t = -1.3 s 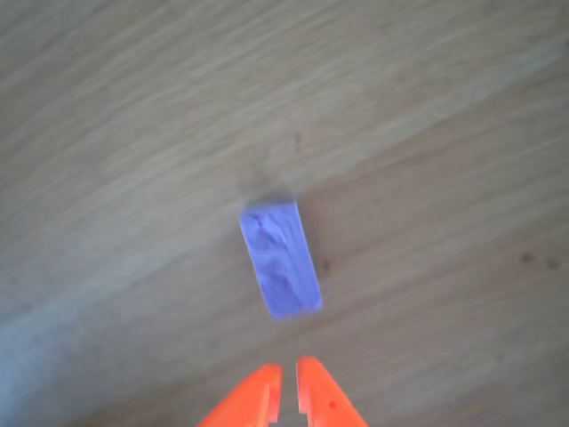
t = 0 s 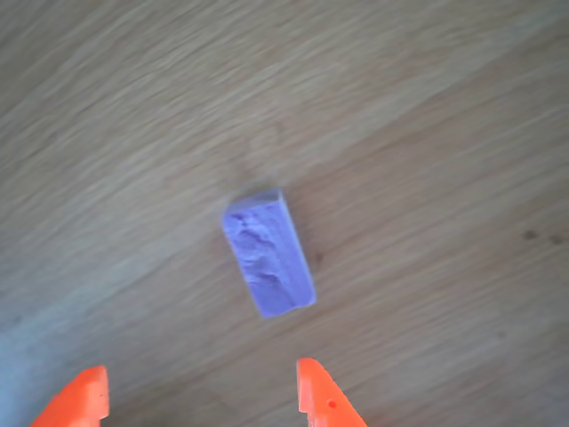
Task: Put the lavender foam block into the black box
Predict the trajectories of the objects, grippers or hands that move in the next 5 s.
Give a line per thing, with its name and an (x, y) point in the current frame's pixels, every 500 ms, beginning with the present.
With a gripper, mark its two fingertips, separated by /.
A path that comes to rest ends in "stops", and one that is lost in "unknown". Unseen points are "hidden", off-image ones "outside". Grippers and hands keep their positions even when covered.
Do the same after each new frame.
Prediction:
lavender foam block: (269, 253) (275, 247) (280, 241) (279, 237) (252, 246) (233, 246) (221, 247) (217, 255) (245, 286) (273, 318) (309, 295)
orange gripper: (100, 366)/(305, 359) (99, 366)/(305, 359) (98, 366)/(305, 359) (98, 366)/(305, 359) (106, 365)/(305, 359) (110, 364)/(305, 359) (110, 363)/(305, 358) (110, 362)/(306, 357) (110, 364)/(306, 358) (111, 365)/(306, 359) (121, 362)/(307, 358)

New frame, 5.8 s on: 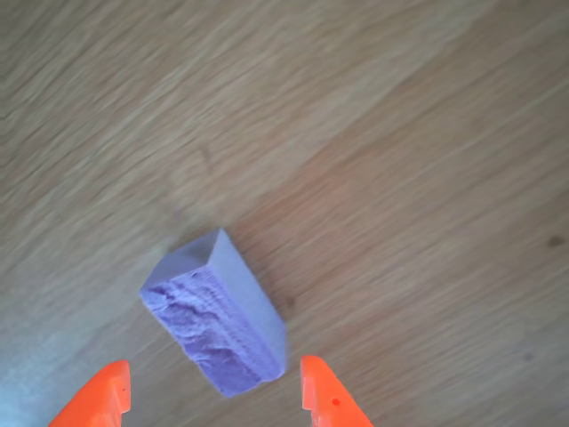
lavender foam block: (216, 312) (228, 293) (215, 321) (203, 349) (227, 357) (252, 365) (252, 368) (252, 371) stops
orange gripper: (124, 361)/(309, 357) (58, 374)/(309, 354) (43, 378)/(308, 354) (28, 382)/(308, 354) (111, 371)/(308, 354) (194, 361)/(309, 354) (196, 361)/(308, 354) (197, 361)/(307, 355) (199, 360)/(307, 355) (199, 360)/(307, 355) (210, 360)/(307, 355)

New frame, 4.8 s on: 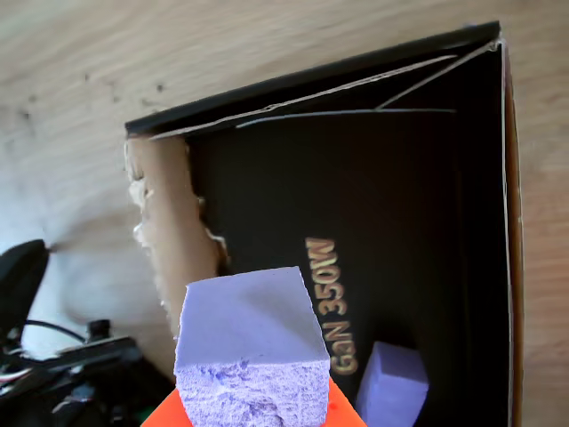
orange gripper: (199, 360)/(307, 355) (225, 361)/(307, 354) (251, 361)/(307, 354) (277, 361)/(308, 353) stops

